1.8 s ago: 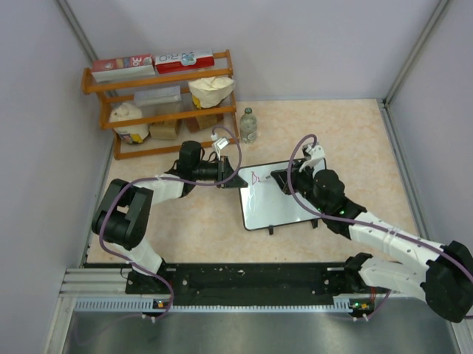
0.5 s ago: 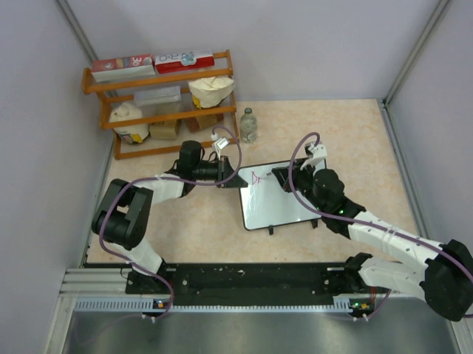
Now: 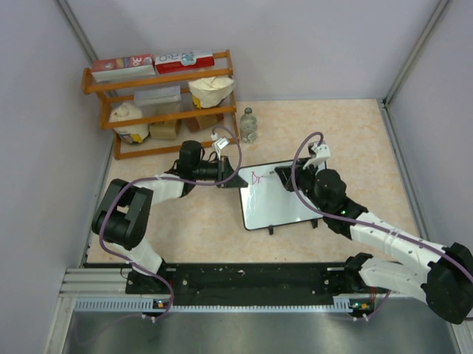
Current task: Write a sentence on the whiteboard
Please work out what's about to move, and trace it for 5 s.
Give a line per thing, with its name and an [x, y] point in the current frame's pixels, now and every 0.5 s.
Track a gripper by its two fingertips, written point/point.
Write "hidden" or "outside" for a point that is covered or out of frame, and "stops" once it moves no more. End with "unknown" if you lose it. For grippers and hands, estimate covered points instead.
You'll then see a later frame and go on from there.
marker pen: [276, 171] [278, 172] [278, 172] [279, 173] [280, 173] [283, 171] [281, 172] [278, 172] [280, 174] [284, 176] [290, 173]
robot's right gripper: [277, 167]/[279, 167] [279, 168]/[280, 168] [280, 167]/[281, 167] [279, 170]/[280, 169] [283, 168]/[284, 168] [284, 167]/[286, 167] [281, 166]/[282, 166] [279, 169]/[281, 169] [281, 173]/[282, 173] [285, 173]/[286, 172] [291, 169]/[292, 168]

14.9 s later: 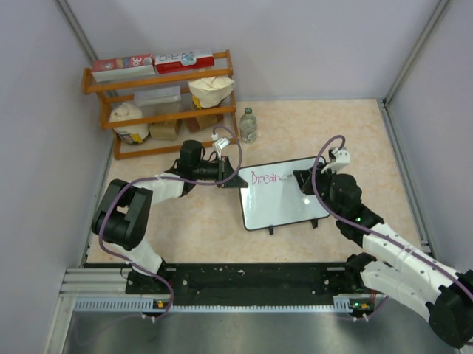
marker pen: [295, 174] [296, 171] [297, 169] [298, 172] [299, 174] [301, 172] [301, 170] [301, 171] [301, 173] [302, 173] [306, 174]

